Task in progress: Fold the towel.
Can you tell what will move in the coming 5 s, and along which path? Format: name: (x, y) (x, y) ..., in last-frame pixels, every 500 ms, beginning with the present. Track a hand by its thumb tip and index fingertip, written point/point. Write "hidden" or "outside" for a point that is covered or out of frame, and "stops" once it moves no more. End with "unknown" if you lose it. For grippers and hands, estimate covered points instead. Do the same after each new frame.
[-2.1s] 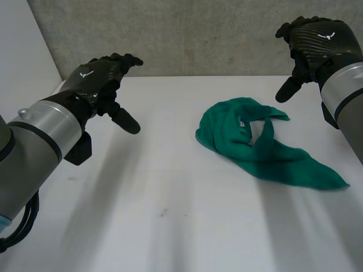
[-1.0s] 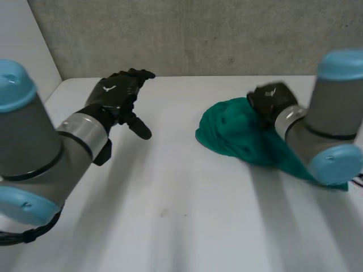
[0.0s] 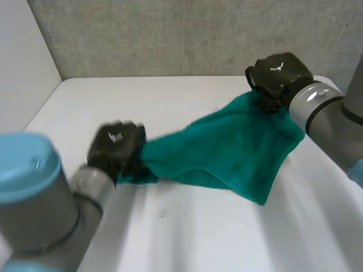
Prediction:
green towel: (227, 149) (227, 150) (226, 133) (213, 128) (201, 153) (199, 165) (190, 165) (190, 122) (199, 84) (200, 145) (199, 149)
left robot hand: (142, 168)/(144, 148) (150, 171)/(157, 119) (163, 130)/(173, 93) (154, 124)/(159, 104) (145, 175)/(154, 141) (155, 176)/(170, 133) (149, 168)/(159, 144) (130, 124)/(136, 104) (121, 97)/(125, 76) (121, 170)/(127, 153) (112, 169)/(119, 152)
right robot hand: (264, 108)/(252, 89) (259, 90)/(245, 66) (259, 82)/(245, 58) (258, 109)/(245, 89) (251, 162)/(240, 143) (251, 173)/(238, 153) (253, 168)/(239, 148) (260, 119)/(248, 99) (262, 88)/(252, 68) (263, 175)/(252, 150) (276, 171)/(266, 141)

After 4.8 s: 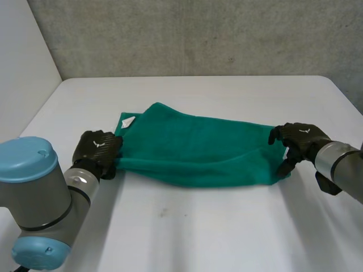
green towel: (199, 148) (199, 150) (199, 150) (199, 149) (202, 150) (199, 156) (195, 162) (193, 156) (198, 98) (203, 40) (203, 88)
left robot hand: (113, 169)/(120, 152) (111, 169)/(117, 152) (110, 170)/(116, 154) (110, 172)/(116, 156) (106, 180)/(113, 164) (97, 180)/(104, 165) (88, 180)/(95, 165) (81, 180)/(88, 165) outside outside outside
right robot hand: (280, 175)/(271, 142) (271, 165)/(260, 138) (254, 165)/(246, 147) (263, 160)/(255, 147) (288, 162)/(276, 147) (292, 172)/(281, 156) (297, 182)/(286, 166) (301, 190)/(290, 173) outside outside outside

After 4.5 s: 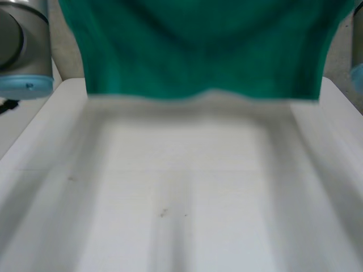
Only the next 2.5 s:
green towel: (203, 40) (203, 88) (203, 136) (208, 158) (210, 156) (211, 155)
left robot hand: outside outside outside (121, 138)/(128, 120) (128, 125)/(138, 89) (132, 117)/(143, 71)
right robot hand: outside outside outside (297, 148)/(289, 136) (309, 123)/(306, 85) (316, 108)/(315, 55)

